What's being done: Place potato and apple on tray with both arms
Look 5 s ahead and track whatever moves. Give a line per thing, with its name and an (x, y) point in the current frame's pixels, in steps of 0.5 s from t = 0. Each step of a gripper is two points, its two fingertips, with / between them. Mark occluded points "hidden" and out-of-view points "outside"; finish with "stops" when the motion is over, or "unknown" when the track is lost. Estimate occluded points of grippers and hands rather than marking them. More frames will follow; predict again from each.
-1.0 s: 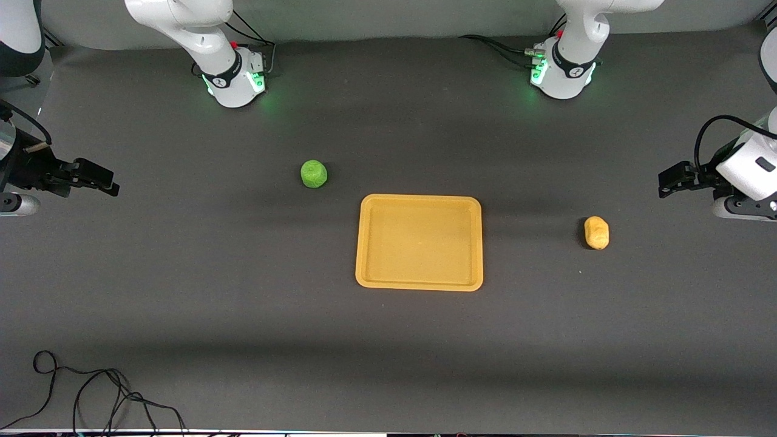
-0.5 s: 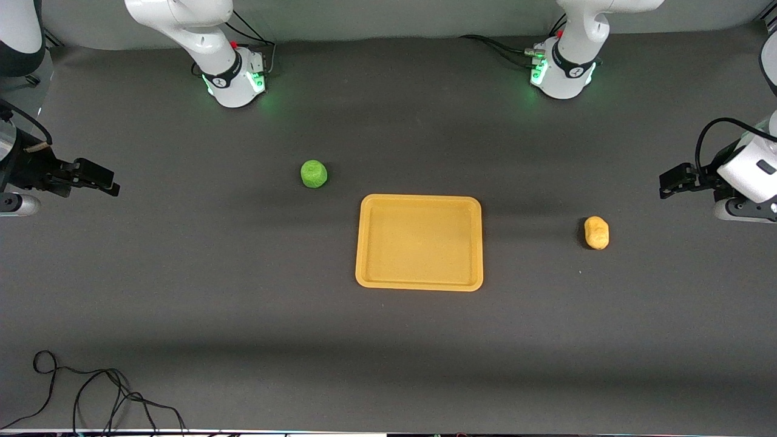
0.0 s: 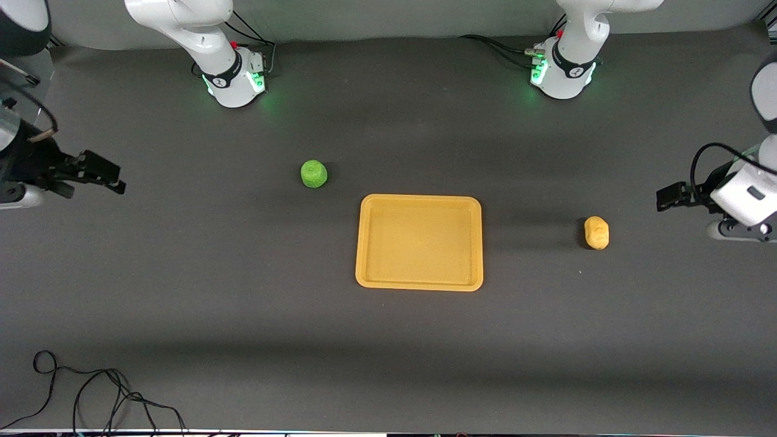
yellow potato: (596, 232) (596, 232) (596, 232) (596, 232) hidden hidden hidden hidden (464, 240) stops
robot's left gripper: (660, 207)/(708, 209) (620, 238)/(656, 242) (589, 228)/(618, 235) (588, 227)/(605, 233) (563, 223)/(582, 226) (472, 224)/(491, 225) (456, 233)/(475, 234) (452, 238)/(485, 239) (524, 222)/(566, 222) (617, 204)/(666, 209) (636, 197)/(684, 204)
robot's right gripper: (75, 194)/(122, 190) (83, 191)/(130, 187) (132, 189)/(177, 188) (246, 159)/(291, 161) (260, 136)/(301, 139) (275, 133)/(312, 136) (281, 151)/(314, 153) (290, 165)/(321, 167) (298, 177)/(327, 179) (306, 176)/(327, 177) (290, 173)/(313, 176)

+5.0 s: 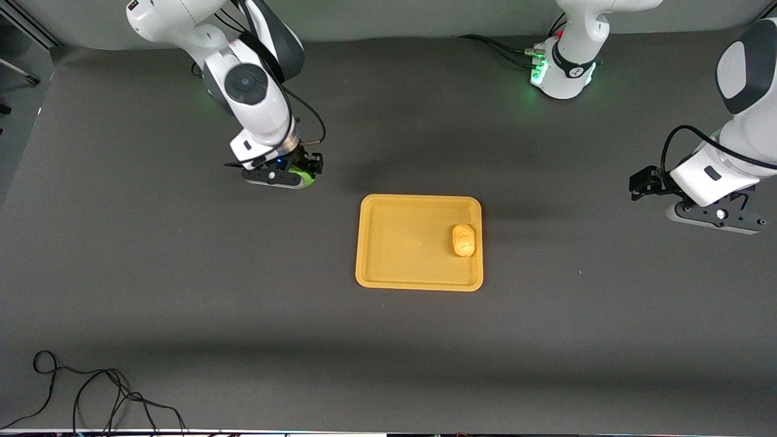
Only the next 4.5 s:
green apple: (302, 174) (331, 188) (415, 212) (418, 238) (420, 243) stops
robot's left gripper: (635, 196)/(684, 204) (661, 184)/(713, 192) (655, 178)/(706, 186) (652, 179)/(703, 187) (649, 181)/(699, 189) (650, 181)/(699, 189) (649, 183)/(699, 190) (649, 181)/(698, 188) (654, 182)/(703, 188) (658, 183)/(707, 188)
robot's right gripper: (288, 172)/(312, 175) (315, 188)/(344, 192) (398, 214)/(424, 220) (407, 239)/(430, 244) (406, 243)/(428, 248) (401, 242)/(432, 250) (360, 210)/(400, 222) (199, 200)/(244, 206) (97, 190)/(140, 194) (74, 190)/(117, 193)

